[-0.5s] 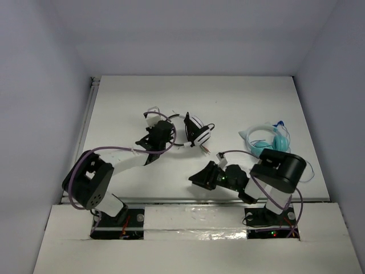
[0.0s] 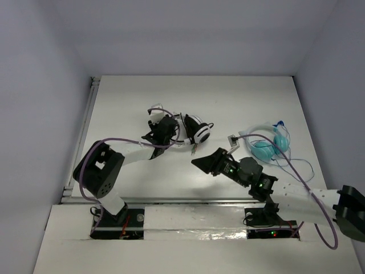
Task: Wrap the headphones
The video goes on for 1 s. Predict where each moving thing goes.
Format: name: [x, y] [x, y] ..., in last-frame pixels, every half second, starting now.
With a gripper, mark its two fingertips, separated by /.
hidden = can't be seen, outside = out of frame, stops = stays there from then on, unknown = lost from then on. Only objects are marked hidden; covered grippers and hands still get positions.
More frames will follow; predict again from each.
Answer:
robot's left gripper: [161, 129]/[169, 127] [149, 125]/[168, 117] [144, 119]/[165, 118]
robot's right gripper: [191, 161]/[195, 161] [220, 145]/[220, 145] [234, 134]/[249, 137]

